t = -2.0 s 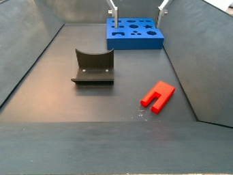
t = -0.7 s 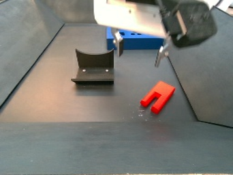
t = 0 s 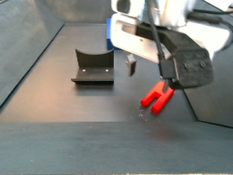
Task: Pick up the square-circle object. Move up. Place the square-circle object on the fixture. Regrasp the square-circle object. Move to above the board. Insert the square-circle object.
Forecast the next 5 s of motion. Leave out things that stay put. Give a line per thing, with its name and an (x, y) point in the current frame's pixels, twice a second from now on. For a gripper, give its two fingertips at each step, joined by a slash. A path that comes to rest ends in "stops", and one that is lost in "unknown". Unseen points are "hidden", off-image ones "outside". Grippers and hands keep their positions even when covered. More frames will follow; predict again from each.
red square-circle peg: (159, 96) (159, 96) (159, 96) (159, 96) (160, 96) (163, 92) (166, 83) (171, 67) (175, 50) (168, 33) (146, 26)
gripper: (133, 76)/(163, 90) (135, 88)/(163, 103) (140, 96)/(166, 111) (148, 101)/(159, 108) (148, 100)/(159, 108) (150, 100)/(162, 107) (152, 89)/(165, 97) (155, 76)/(169, 83) (160, 56)/(176, 63) (157, 38)/(173, 44) (134, 32)/(150, 35)

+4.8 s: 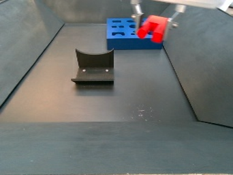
red square-circle peg: (154, 27) (134, 24) (122, 20) (109, 15) (97, 11) (93, 23) (95, 43) (94, 58) (93, 62) stops
gripper: (142, 34)/(158, 38) (126, 31)/(141, 33) (113, 29)/(128, 31) (101, 25)/(116, 26) (90, 23)/(105, 23) (86, 31)/(100, 31) (88, 55)/(101, 54) (88, 72)/(100, 71) (80, 71)/(106, 70) (76, 54)/(104, 53) (74, 36)/(104, 35)

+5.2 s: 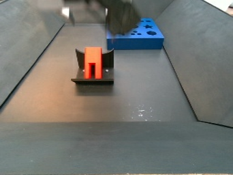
gripper: (74, 24)/(105, 23) (76, 6)/(106, 4) (76, 7)/(106, 5) (76, 7)/(107, 5) (76, 6)/(108, 5) (76, 5)/(109, 4) (75, 4)/(108, 2) (80, 23)/(111, 20) (82, 43)/(111, 41) (84, 58)/(110, 56) (83, 60)/(109, 58)

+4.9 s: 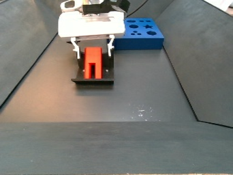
red square-circle peg: (93, 62) (95, 58) (94, 41) (92, 23) (90, 4) hidden hidden hidden hidden hidden hidden
gripper: (83, 60)/(109, 58) (90, 55)/(102, 54) (87, 37)/(100, 36) (84, 16)/(99, 16) outside outside outside outside outside outside outside

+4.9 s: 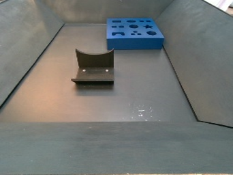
red square-circle peg: hidden hidden hidden (135, 1) (140, 1) (144, 2) (148, 3) (149, 4) (150, 4) (150, 5) (150, 6)
gripper: outside outside outside outside outside outside outside outside (147, 1)/(154, 0) (146, 3)/(154, 2) (146, 4)/(153, 4)

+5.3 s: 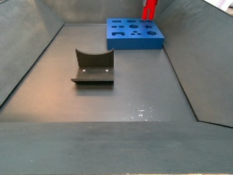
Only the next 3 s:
red square-circle peg: (150, 7) (148, 7) (148, 8) (147, 9) (148, 10) (149, 12) (150, 14)
gripper: (146, 5)/(154, 4) (145, 5)/(152, 4) (144, 5)/(152, 5) (144, 7)/(151, 6) (143, 8)/(151, 7) (144, 11)/(152, 11) (146, 13)/(154, 13)

